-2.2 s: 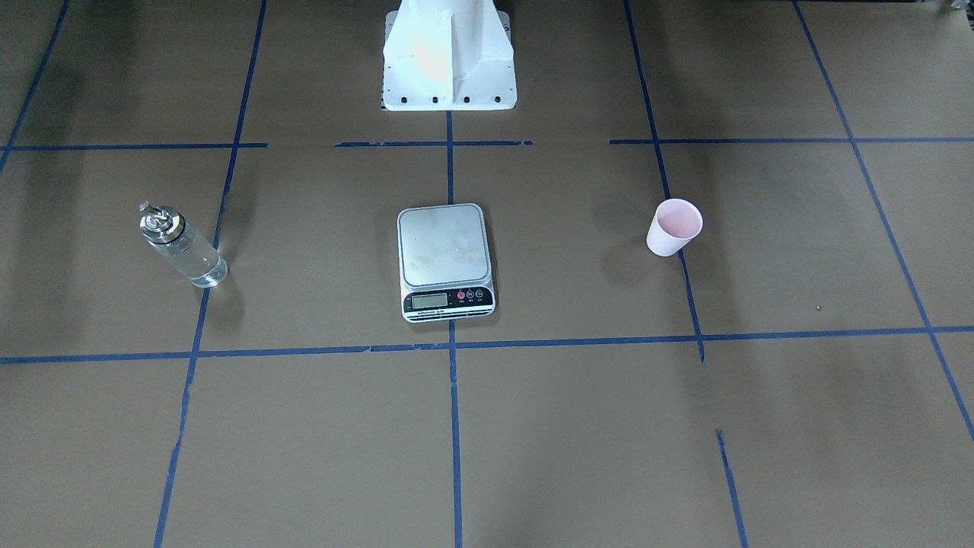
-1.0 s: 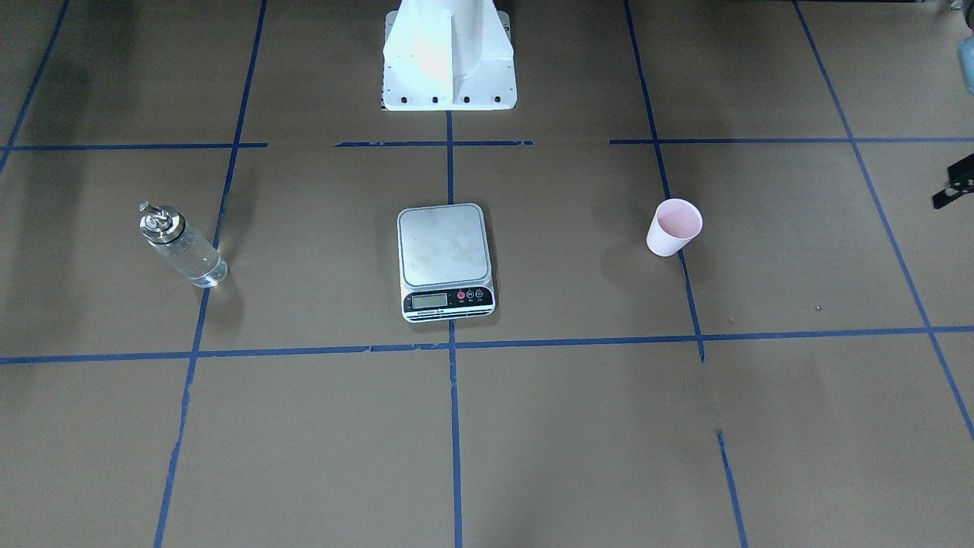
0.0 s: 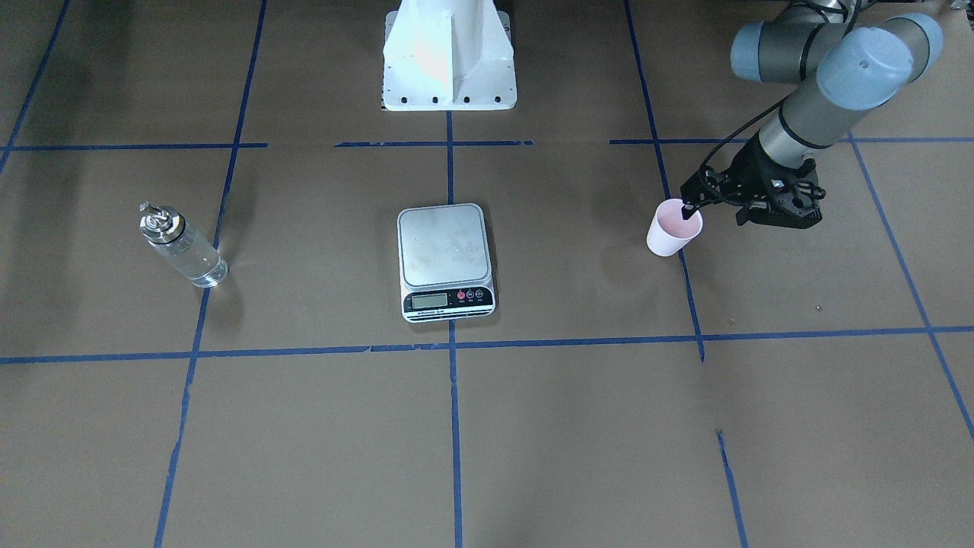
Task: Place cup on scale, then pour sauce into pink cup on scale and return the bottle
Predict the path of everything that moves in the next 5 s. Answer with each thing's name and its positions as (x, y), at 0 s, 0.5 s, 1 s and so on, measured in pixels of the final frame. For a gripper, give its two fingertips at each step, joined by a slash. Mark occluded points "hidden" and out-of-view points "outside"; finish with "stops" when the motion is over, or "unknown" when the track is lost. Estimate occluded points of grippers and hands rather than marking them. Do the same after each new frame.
pink cup: (674, 227) (674, 227) (674, 227) (670, 226) (653, 223) (591, 214) (538, 216) (491, 228) (444, 239) stops
robot's left gripper: (737, 221)/(685, 214) (729, 230)/(681, 225) (723, 229)/(679, 226) (707, 229)/(679, 227) (681, 226)/(680, 226) (614, 213)/(612, 213) (500, 219)/(498, 219) (459, 235)/(458, 235) (462, 235)/(445, 236) (479, 214)/(443, 215) (533, 201)/(495, 199)
robot's right gripper: outside outside outside outside outside outside outside outside outside outside (25, 207)/outside

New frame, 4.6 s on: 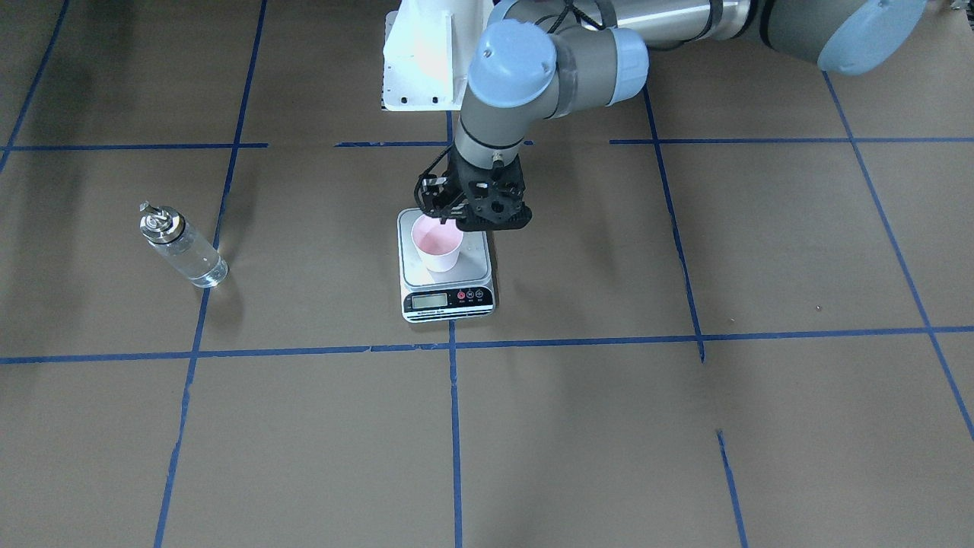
robot's left gripper: (493, 206)/(455, 206) (540, 204)/(502, 203) (567, 218)/(528, 219) (599, 233)/(557, 232) (632, 247)/(587, 245) (646, 251)/(600, 249) stops
robot's right gripper: outside (51, 201)/outside (174, 185)/(127, 202) (223, 188)/(172, 196) (220, 209)/(166, 214) (222, 231)/(165, 233) (221, 240)/(163, 241) (217, 246)/(159, 247) (218, 252)/(161, 252) (213, 258)/(155, 257) (215, 267)/(159, 268)

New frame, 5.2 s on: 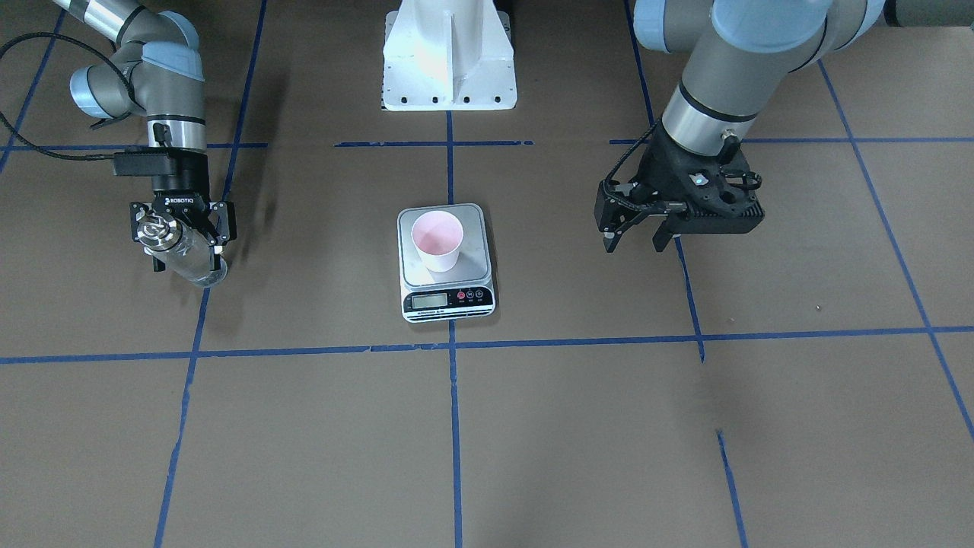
clear glass bottle with metal spout: (183, 250) (201, 250) (220, 251) (244, 250) (284, 244) (314, 241) (327, 241) (340, 242) stops
robot's left gripper: (653, 248)/(607, 248) (651, 247)/(605, 247) (656, 241)/(608, 239) (682, 240)/(633, 236) (692, 242)/(643, 237) (735, 244)/(682, 236) (752, 245)/(698, 237) (753, 245)/(698, 237) (751, 244)/(696, 236) (749, 242)/(693, 233) (747, 237)/(691, 228)
robot's right gripper: (214, 269)/(161, 270) (204, 275)/(163, 275) (227, 274)/(183, 274) (279, 279)/(233, 277) (319, 275)/(273, 267) (312, 269)/(269, 258) (331, 263)/(295, 251) (342, 272)/(314, 260) (334, 273)/(313, 259) (330, 269)/(314, 253) (320, 267)/(311, 252)

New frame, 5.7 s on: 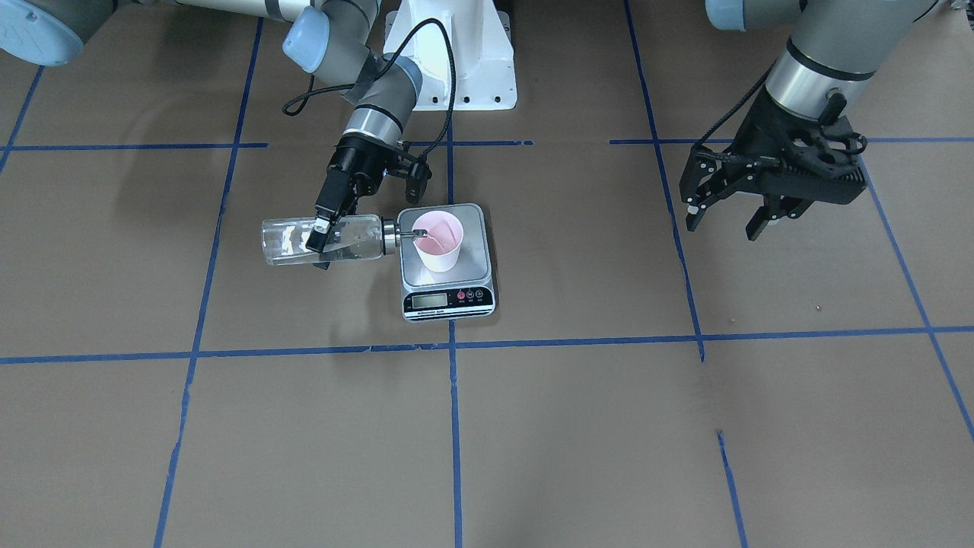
clear glass bottle with metal spout: (332, 239) (329, 232) (326, 226) (323, 219) (320, 219) (318, 219) (304, 222) (263, 230) (221, 239) (202, 245) (201, 249)
robot's right gripper: (318, 266)/(311, 251) (318, 265)/(314, 250) (313, 255)/(306, 238) (312, 247)/(300, 230) (326, 247)/(301, 230) (333, 249)/(293, 240) (316, 253)/(271, 249) (257, 258)/(213, 253) (232, 270)/(192, 264) (224, 276)/(184, 270) (221, 279)/(182, 272)

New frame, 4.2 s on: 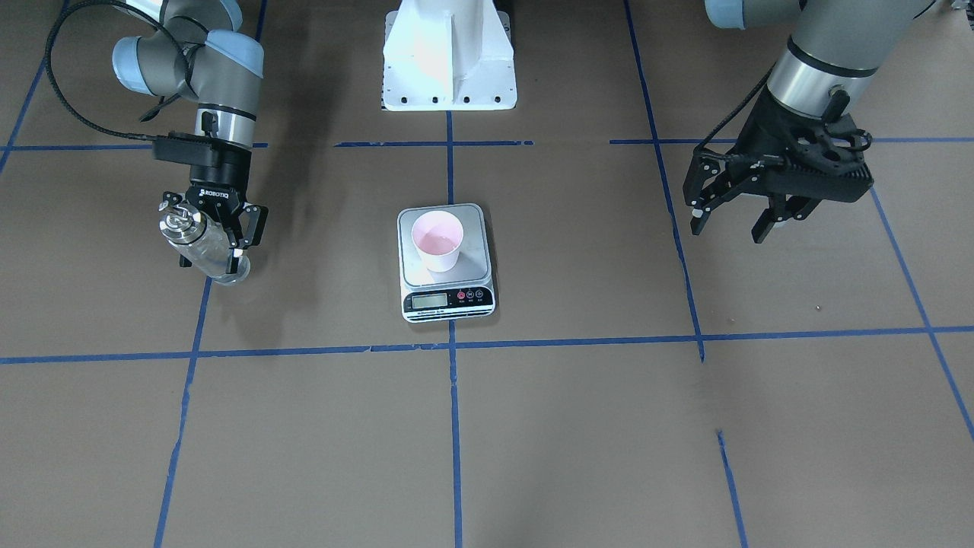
robot's left gripper: (753, 240)/(696, 231) (753, 240)/(696, 232) (757, 243)/(699, 235) (757, 244)/(700, 236) (757, 243)/(699, 236) (756, 243)/(699, 235) (757, 243)/(699, 235) (758, 243)/(700, 235) (758, 244)/(700, 236) (767, 249)/(709, 240) (805, 269)/(743, 257)
robot's right gripper: (228, 273)/(187, 267) (223, 278)/(183, 271) (221, 280)/(181, 272) (223, 279)/(184, 272) (223, 281)/(184, 273) (234, 277)/(178, 267) (242, 264)/(186, 256) (240, 234)/(184, 228) (213, 215)/(156, 208) (187, 212)/(129, 204) (143, 228)/(78, 225)

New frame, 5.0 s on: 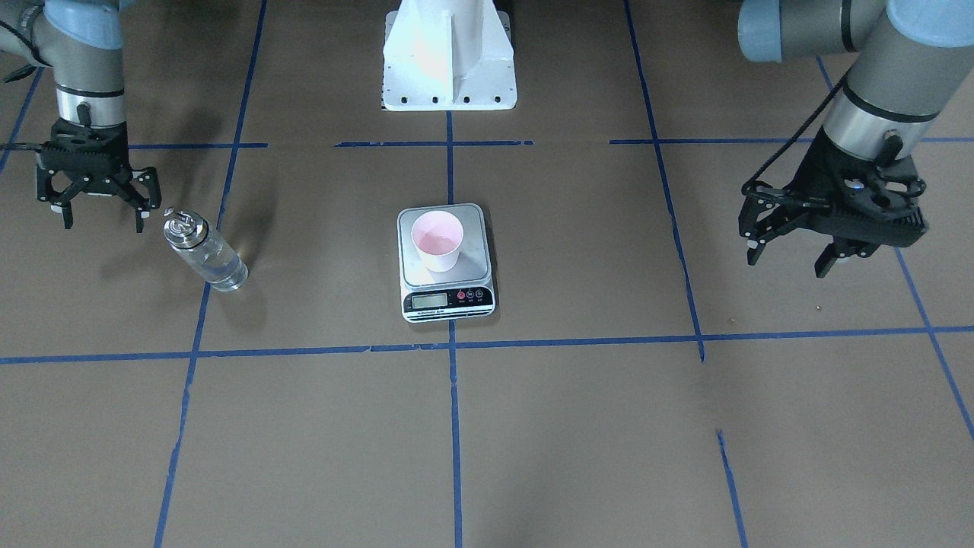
robot's left gripper: (808, 270)/(746, 259) (925, 323)/(854, 304) outside/(959, 297) outside outside outside outside outside outside stops
robot's right gripper: (140, 230)/(74, 226) (65, 267)/outside outside outside outside outside outside outside outside outside outside

